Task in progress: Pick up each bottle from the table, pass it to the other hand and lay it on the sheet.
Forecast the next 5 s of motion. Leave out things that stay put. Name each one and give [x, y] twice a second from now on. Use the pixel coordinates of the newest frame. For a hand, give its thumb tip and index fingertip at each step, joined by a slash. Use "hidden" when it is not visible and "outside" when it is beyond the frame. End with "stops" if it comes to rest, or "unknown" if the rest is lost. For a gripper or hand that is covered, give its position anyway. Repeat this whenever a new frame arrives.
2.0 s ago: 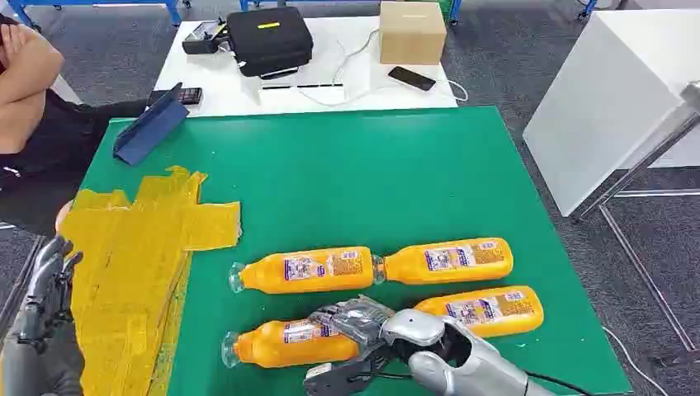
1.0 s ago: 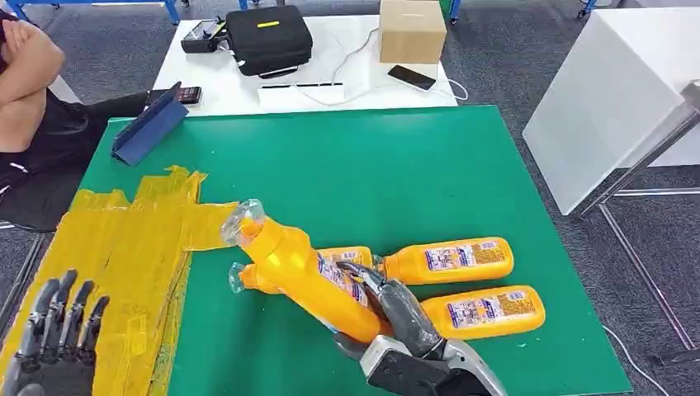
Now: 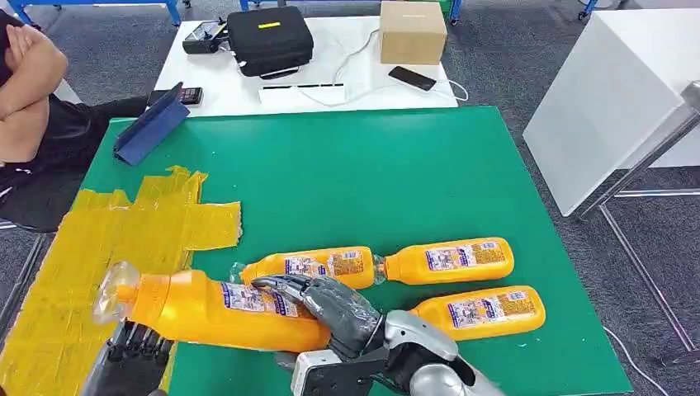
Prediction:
orange detergent bottle: [219, 311] [213, 309] [208, 308] [202, 306] [175, 292] [141, 287] [91, 320] [104, 340] [193, 336] [202, 350] [208, 360]
left robot hand: [153, 393]/[127, 306] [169, 373]/[147, 291] [185, 353]/[168, 276] [201, 334]/[188, 260] [190, 311]/[166, 249] [164, 305]/[136, 249] [100, 350]/[98, 284] [144, 345]/[139, 288] [205, 329]/[215, 259] [217, 309]/[224, 243] [217, 292]/[223, 227]
right robot hand: [277, 358]/[253, 282] [271, 358]/[246, 282] [265, 358]/[239, 281] [259, 358]/[232, 281] [279, 347]/[265, 260] [305, 334]/[303, 242] [345, 308]/[352, 232] [346, 290]/[350, 221] [323, 272]/[326, 210] [323, 289]/[316, 233] [320, 301]/[314, 248]
human hand on the right: [7, 53]/[9, 26] [7, 53]/[9, 26] [8, 53]/[10, 26] [9, 53]/[11, 26] [9, 53]/[11, 26] [9, 53]/[11, 26] [9, 53]/[10, 26] [8, 53]/[9, 27] [8, 53]/[9, 27] [8, 53]/[9, 27] [25, 65]/[30, 47]

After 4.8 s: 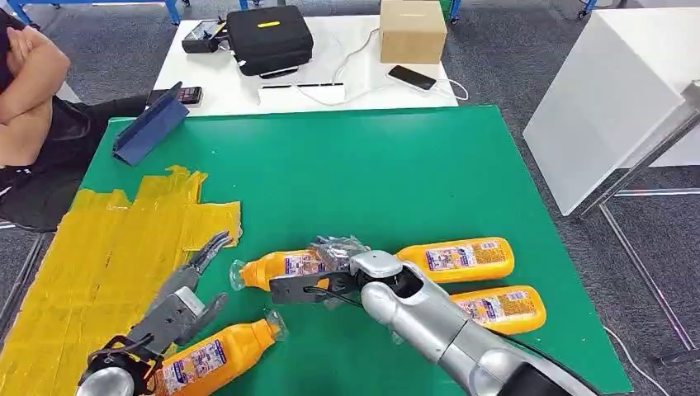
orange detergent bottle: [208, 359] [208, 361] [207, 362] [202, 342] [182, 272] [162, 202] [150, 140] [171, 114] [191, 88] stops
orange detergent bottle: [305, 270] [308, 274] [308, 268] [294, 229] [263, 240] [231, 251] [200, 266] [174, 291] [148, 317] [161, 313] [156, 316]
orange detergent bottle: [446, 261] [449, 261] [453, 261] [463, 260] stops
left robot hand: [224, 296]/[229, 233] [206, 286]/[215, 219] [185, 279]/[200, 210] [161, 288]/[179, 220] [172, 300]/[170, 233] [183, 311]/[160, 247] [190, 323]/[157, 259] [186, 334]/[177, 266] [182, 346]/[197, 273] [195, 339]/[205, 285] [187, 337]/[179, 291]
right robot hand: [323, 300]/[311, 246] [317, 302]/[318, 250] [315, 295]/[326, 245] [322, 263]/[329, 218] [303, 274]/[301, 222] [283, 286]/[274, 227] [265, 299]/[249, 235] [250, 316]/[235, 256] [235, 334]/[222, 277] [248, 336]/[231, 270] [297, 345]/[279, 261]
human hand on the left: outside outside [140, 278]/[138, 298] [163, 325]/[173, 353] [149, 246]/[163, 269] [134, 166]/[153, 185] [118, 98]/[138, 113] [93, 74]/[109, 88] [68, 50]/[80, 63] [79, 160]/[88, 166] [77, 175]/[84, 176]
human hand on the right: [8, 53]/[9, 27] [52, 83]/[62, 77] [86, 108]/[103, 116] [81, 109]/[98, 113] [82, 107]/[98, 111] [83, 105]/[98, 109] [84, 103]/[99, 107] [87, 104]/[104, 107] [90, 105]/[108, 107] [87, 107]/[103, 117] [87, 109]/[103, 122]

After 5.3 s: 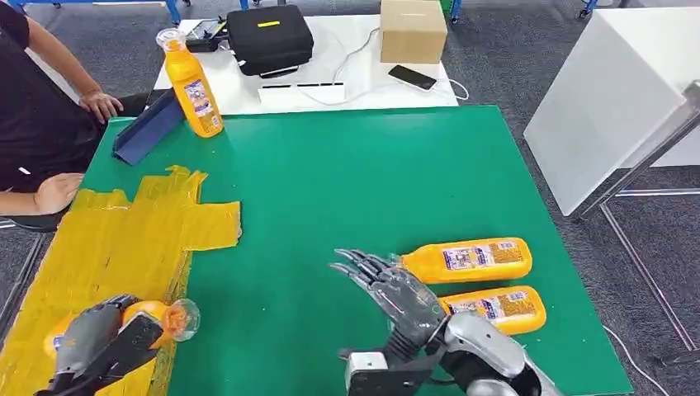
orange detergent bottle: [118, 328] [137, 336] [156, 343] [158, 344] [161, 345] [161, 343] [118, 303] [76, 231] [117, 177] [157, 122] [160, 110]
orange detergent bottle: [470, 315] [470, 315] [470, 315] [470, 315] [470, 315] [470, 315] [470, 315] [469, 318] [467, 326] [465, 334] [415, 312]
left robot hand: [148, 348]/[137, 299] [168, 362]/[156, 299] [189, 375]/[175, 300] [148, 359]/[149, 278] [107, 349]/[123, 260] [80, 361]/[101, 259] [75, 360]/[96, 256] [73, 355]/[95, 249] [75, 350]/[99, 242] [76, 345]/[103, 234] [59, 362]/[94, 248]
right robot hand: [340, 353]/[330, 266] [382, 343]/[372, 259] [424, 334]/[415, 253] [447, 349]/[442, 270] [468, 365]/[468, 288] [480, 371]/[480, 295] [485, 357]/[479, 285] [480, 353]/[480, 286] [475, 359]/[477, 298] [471, 365]/[474, 309] [431, 349]/[423, 292]
human hand on the left: [77, 175]/[84, 176] [77, 176]/[84, 177] [77, 176]/[84, 177] [77, 176]/[84, 177] [75, 188]/[82, 191] [88, 261]/[84, 279] [76, 284]/[61, 313] [43, 212]/[35, 237] [96, 158]/[96, 180] [149, 105]/[156, 123] [150, 98]/[163, 113]

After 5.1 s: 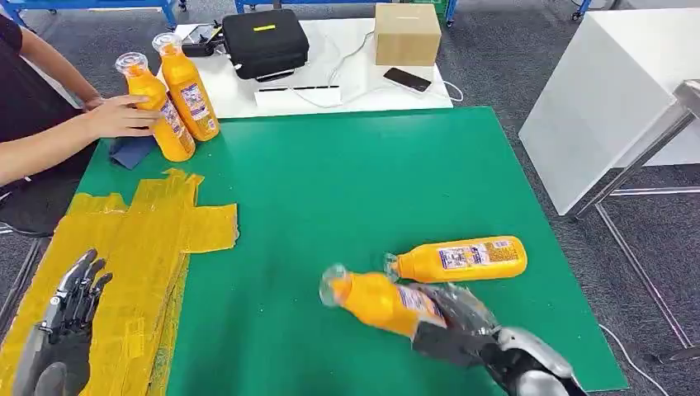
orange detergent bottle: [402, 306] [276, 232] [171, 261] [190, 292] [245, 243] [227, 270] [214, 286] [210, 305] [211, 319] [215, 318] [194, 292]
left robot hand: [55, 366]/[92, 252] [106, 312]/[103, 229] [157, 292]/[131, 216] [152, 319]/[149, 205] [174, 305]/[144, 212] [183, 308]/[160, 208] [193, 315]/[182, 210] [204, 338]/[220, 220] [201, 349]/[234, 244] [211, 345]/[236, 287] [212, 312]/[214, 262]
right robot hand: [421, 345]/[410, 287] [306, 287]/[312, 220] [226, 324]/[224, 245] [251, 344]/[236, 270] [284, 292]/[277, 227] [273, 316]/[258, 249] [263, 332]/[248, 264] [261, 349]/[242, 282] [264, 360]/[242, 293] [268, 358]/[246, 291] [286, 322]/[266, 259]
human hand on the left: [148, 98]/[162, 114] [76, 116]/[90, 125] [61, 174]/[71, 177] [77, 172]/[85, 174] stops

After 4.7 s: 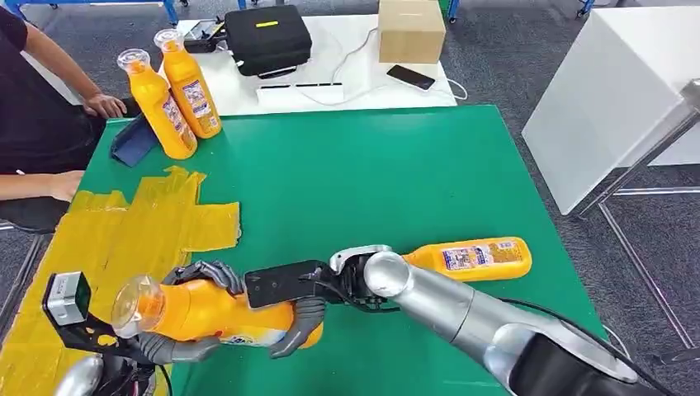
orange detergent bottle: [217, 314] [178, 277] [133, 270] [156, 283] [156, 302] [156, 309] [145, 331] [133, 301] [105, 259] [103, 196] [129, 137]
orange detergent bottle: [463, 260] [463, 260] [463, 260] [463, 260] [463, 260] [463, 260] [463, 260] [463, 259] [470, 269] [476, 277] [445, 272]
left robot hand: [219, 342]/[238, 287] [208, 292]/[198, 245] [164, 308]/[178, 251] [180, 323]/[192, 264] [187, 335]/[196, 280] [188, 339]/[194, 275] [180, 335]/[195, 253] [139, 341]/[177, 238] [124, 339]/[170, 231] [139, 337]/[167, 224] [157, 340]/[158, 224]
right robot hand: [271, 353]/[247, 287] [295, 301]/[278, 241] [383, 284]/[358, 216] [411, 288]/[386, 221] [451, 290]/[433, 223] [468, 291]/[457, 225] [470, 293]/[458, 231] [466, 293]/[455, 238] [474, 299]/[466, 246] [482, 303]/[478, 252] [451, 300]/[451, 249]
human hand on the left: [77, 172]/[85, 173] [77, 172]/[85, 173] [77, 172]/[85, 173] [78, 171]/[86, 172] [77, 172]/[86, 173] [77, 169]/[87, 171] [78, 230]/[66, 245] [91, 260]/[77, 286] [97, 230]/[100, 252] [95, 174]/[125, 187] [97, 131]/[144, 135]

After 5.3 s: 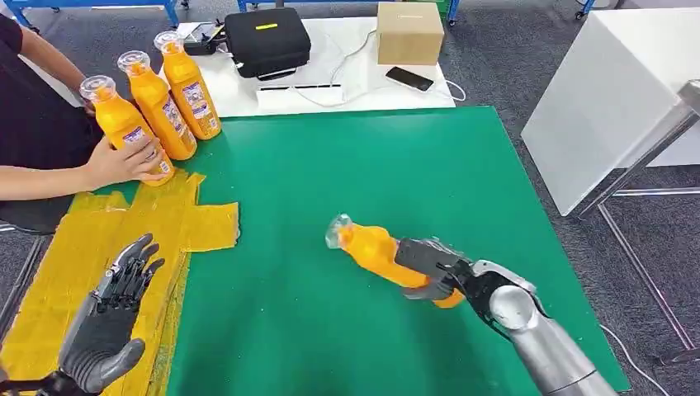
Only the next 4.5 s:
orange detergent bottle: [396, 263] [297, 238] [262, 266] [257, 284] [251, 296] [238, 317] [234, 330] [235, 333] [235, 332] [211, 323]
left robot hand: [141, 343]/[150, 235] [189, 329]/[171, 231] [214, 331]/[192, 232] [220, 331]/[211, 226] [219, 332]/[216, 225] [219, 351]/[236, 228] [235, 373]/[273, 247] [248, 378]/[285, 263] [250, 374]/[275, 272] [227, 355]/[243, 268]
right robot hand: [404, 293]/[405, 243] [307, 281]/[308, 219] [283, 308]/[272, 244] [283, 324]/[268, 261] [279, 339]/[265, 275] [268, 369]/[260, 294] [266, 384]/[258, 303] [266, 387]/[258, 303] [264, 388]/[257, 301] [296, 356]/[275, 288]
human hand on the left: [107, 136]/[150, 138] [74, 80]/[92, 95] [128, 65]/[151, 47] [126, 78]/[144, 65] [110, 127]/[129, 138] [115, 143]/[137, 152] [88, 168]/[101, 176] [75, 180]/[81, 183] stops

